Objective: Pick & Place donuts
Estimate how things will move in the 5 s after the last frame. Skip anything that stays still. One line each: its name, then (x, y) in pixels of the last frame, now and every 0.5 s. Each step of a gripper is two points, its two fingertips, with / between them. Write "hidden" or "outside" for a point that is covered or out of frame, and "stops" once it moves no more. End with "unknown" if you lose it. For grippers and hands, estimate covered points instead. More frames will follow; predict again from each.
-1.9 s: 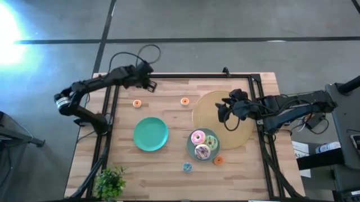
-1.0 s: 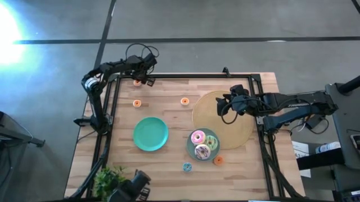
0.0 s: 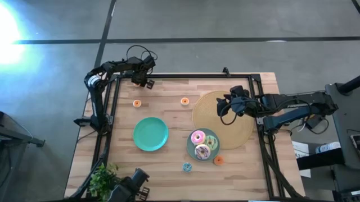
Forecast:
small red frosted donut: (137, 82) hidden (163, 84) (164, 98) (164, 109) (164, 109) (165, 111) (168, 111) (170, 111) (172, 111) (175, 112)
robot's left gripper: (139, 84)/(141, 85) (141, 83)/(141, 83) (161, 83)/(161, 83) (160, 108)/(160, 108) (160, 108)/(160, 108) (160, 107)/(160, 107) (161, 110)/(161, 110) (166, 110)/(166, 110) (166, 109)/(166, 109) (167, 108)/(167, 108) (170, 106)/(169, 106)
robot's right gripper: (217, 99)/(223, 96) (217, 99)/(223, 96) (205, 103)/(209, 98) (179, 107)/(179, 101) (170, 107)/(169, 102) (171, 109)/(171, 104) (172, 111)/(170, 103) (172, 114)/(170, 106) (172, 114)/(171, 108) (172, 112)/(172, 110) (172, 110)/(172, 110)

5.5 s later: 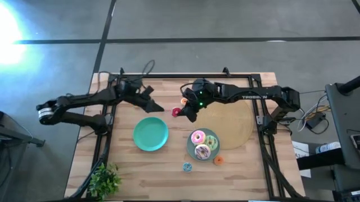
small red frosted donut: (177, 112) hidden hidden hidden hidden (165, 131) stops
small yellow frosted donut: (184, 102) (184, 102) (184, 102) (184, 102) hidden hidden hidden hidden (180, 107) stops
robot's left gripper: (163, 108)/(163, 109) (148, 95)/(149, 96) (146, 95)/(147, 97) (146, 97)/(147, 99) (144, 100)/(145, 102) (143, 101)/(144, 102) (143, 101)/(145, 103) (144, 101)/(145, 102) (144, 101)/(145, 102) (145, 102)/(147, 103) (168, 104)/(170, 105)
robot's right gripper: (178, 115)/(178, 114) (165, 125)/(165, 125) (162, 141)/(162, 141) (161, 138)/(162, 136) (166, 129)/(168, 125) (178, 106)/(181, 102) (185, 101)/(188, 97) (186, 102)/(190, 99) (183, 104)/(185, 101) (178, 107)/(180, 104) (193, 91)/(196, 88)

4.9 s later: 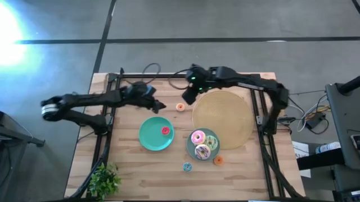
small yellow frosted donut: (180, 107) (180, 107) (181, 107) (182, 107) (182, 109) (181, 110) (178, 109) (179, 112) (180, 113) (182, 113) (185, 113)
robot's left gripper: (164, 104)/(166, 105) (176, 102)/(178, 104) (178, 105)/(180, 107) (180, 104)/(182, 106) (182, 105)/(183, 105) (177, 111)/(177, 111) (179, 108)/(179, 108) (180, 110)/(180, 110) (180, 110)/(180, 110) (182, 110)/(182, 110) (178, 102)/(179, 103)
robot's right gripper: (188, 92)/(190, 89) (205, 96)/(209, 94) (205, 95)/(208, 93) (205, 95)/(208, 93) (204, 95)/(208, 93) (190, 106)/(191, 100) (185, 110)/(184, 100) (183, 114)/(181, 104) (183, 115)/(182, 108) (183, 114)/(183, 112) (187, 115)/(187, 115)

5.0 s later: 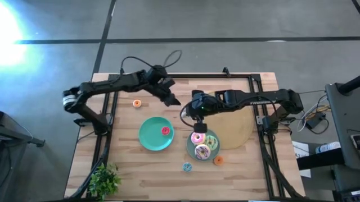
small yellow frosted donut: (185, 113) (173, 123) (160, 136) hidden hidden hidden (166, 137) stops
robot's left gripper: (178, 102)/(179, 103) (158, 99)/(160, 103) (140, 96)/(144, 101) (136, 97)/(139, 101) (132, 96)/(135, 101) (131, 97)/(134, 101) (138, 106)/(142, 110) (136, 99)/(140, 101) (136, 99)/(139, 101) (133, 102)/(137, 104) (132, 101)/(136, 103)
robot's right gripper: (187, 115)/(187, 115) (173, 124)/(173, 124) (160, 136)/(161, 136) (161, 141)/(162, 141) (165, 138)/(169, 136) (166, 137)/(170, 132) (171, 120)/(176, 114) (172, 114)/(177, 109) (172, 107)/(177, 102) stops

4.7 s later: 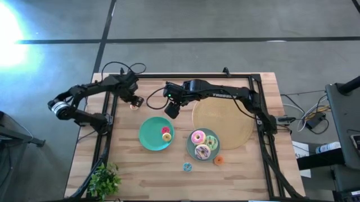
small white drizzled donut: (134, 106) (134, 105) (140, 105) (146, 105) (150, 105) (152, 105) hidden hidden hidden (161, 114) hidden
robot's left gripper: (134, 101)/(137, 103) (132, 103)/(136, 105) (135, 104)/(136, 105) (151, 105)/(151, 105) (153, 104)/(153, 104) (156, 105)/(156, 105) (160, 106)/(160, 106) (160, 106)/(160, 106) (162, 105)/(162, 105) (155, 98)/(156, 99) (137, 95)/(136, 97)
robot's right gripper: (173, 106)/(177, 100) (172, 105)/(176, 99) (172, 105)/(176, 99) (166, 106)/(168, 100) (161, 108)/(159, 100) (161, 111)/(158, 101) (161, 110)/(158, 102) (163, 110)/(161, 104) (162, 108)/(162, 107) (165, 113)/(165, 112) (159, 120)/(160, 120)

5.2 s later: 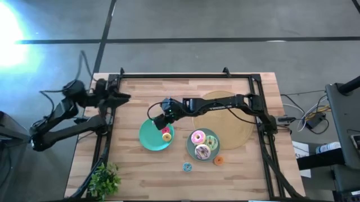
robot's left gripper: (133, 96)/(132, 98) (132, 100)/(131, 102) (132, 101)/(131, 103) (132, 101)/(131, 104) (132, 102)/(131, 104) (135, 105)/(135, 107) stops
robot's right gripper: (158, 122)/(158, 122) (158, 123)/(158, 123) (160, 124)/(162, 123) (164, 125)/(169, 121) (168, 133)/(169, 126) (178, 154)/(177, 147) (181, 163)/(181, 156) (177, 166)/(177, 159) (183, 162)/(184, 155) (186, 167)/(185, 160) (186, 168)/(184, 159)

